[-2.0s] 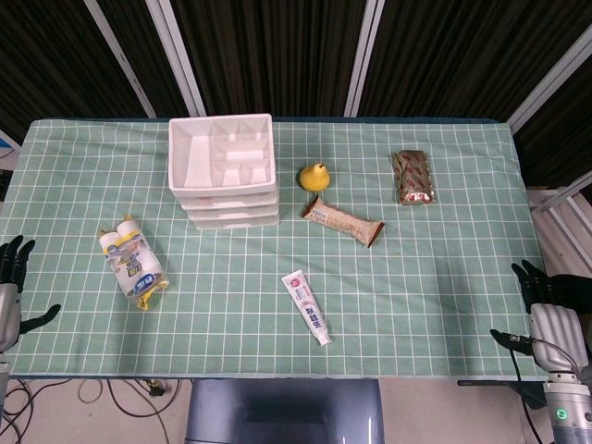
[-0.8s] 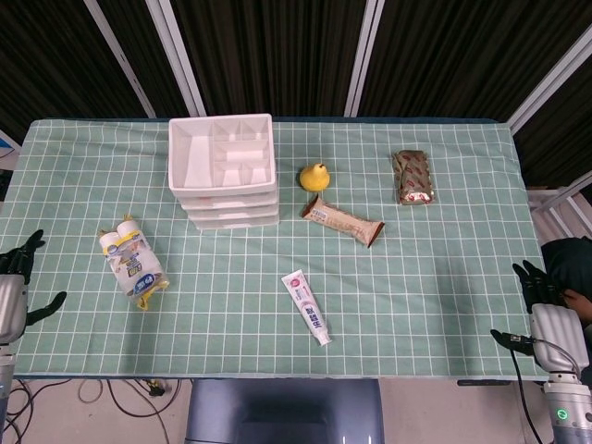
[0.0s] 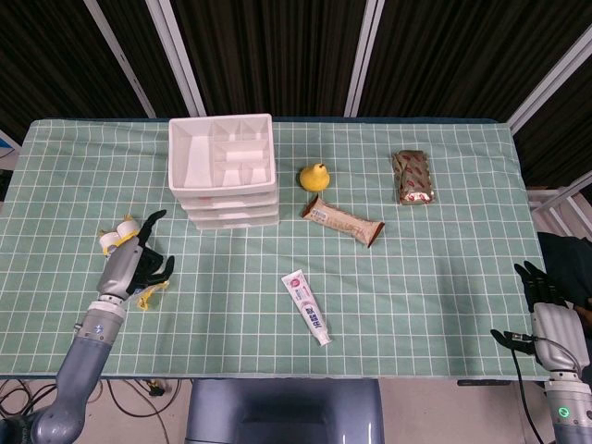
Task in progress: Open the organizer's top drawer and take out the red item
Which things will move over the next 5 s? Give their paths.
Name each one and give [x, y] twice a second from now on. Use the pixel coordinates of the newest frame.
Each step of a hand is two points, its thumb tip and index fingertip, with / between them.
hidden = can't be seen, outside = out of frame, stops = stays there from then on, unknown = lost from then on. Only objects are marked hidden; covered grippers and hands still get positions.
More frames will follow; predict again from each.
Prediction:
clear plastic top drawer: [225, 169] [225, 169] [225, 169] [225, 169] [226, 168] [228, 169] [231, 176] [234, 191] [236, 197] stops
red bottle cap: [205, 196] [205, 196] [205, 196] [205, 196] [206, 196] [210, 198] [213, 205] [216, 215] stops
left robot hand: [172, 257]/[166, 212] [223, 248]/[215, 209] [236, 242]/[228, 206] [246, 236]/[236, 202] [253, 235]/[244, 202] [257, 235]/[249, 203] [260, 240]/[255, 209] [261, 250]/[259, 219] [257, 262]/[253, 226] [247, 282]/[242, 235] [236, 285]/[243, 240]

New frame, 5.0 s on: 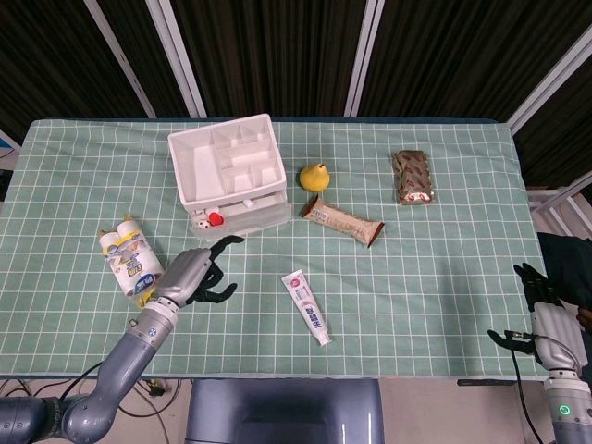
clear plastic top drawer: [236, 197] [236, 197] [236, 197] [237, 200] [241, 211] [248, 225] [250, 230] stops
red bottle cap: [216, 219] [216, 219] [216, 219] [219, 224] [226, 238] [235, 251] [240, 257] stops
left robot hand: [236, 285]/[243, 240] [225, 264]/[229, 220] [215, 258]/[217, 216] [219, 263]/[222, 226] [229, 274]/[234, 240] [238, 285]/[245, 252] [242, 280]/[250, 246] [234, 265]/[245, 237] [229, 258]/[243, 235] [231, 264]/[245, 244] [233, 266]/[245, 249]

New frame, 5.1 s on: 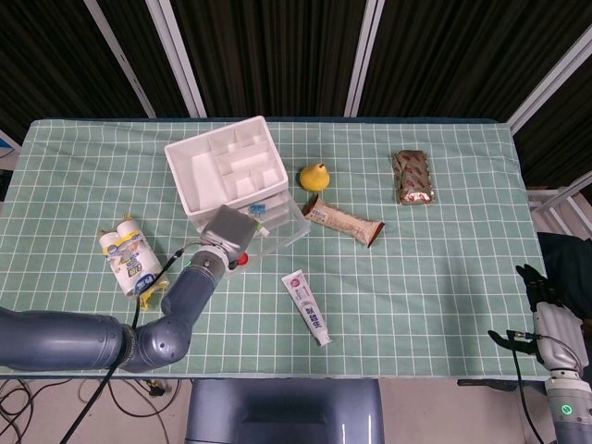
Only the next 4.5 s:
red bottle cap: [240, 258] [241, 259] [242, 260] [243, 260] [252, 248] [243, 252] [186, 285] [185, 315] [195, 317] [196, 317]
left robot hand: [233, 266]/[245, 250] [235, 268]/[246, 252] [236, 268]/[246, 253] [237, 268]/[247, 254] [245, 256]/[256, 241] [235, 260]/[249, 243] [177, 292]/[190, 275] [178, 320]/[189, 307] [188, 323]/[200, 310] [186, 326]/[212, 284]

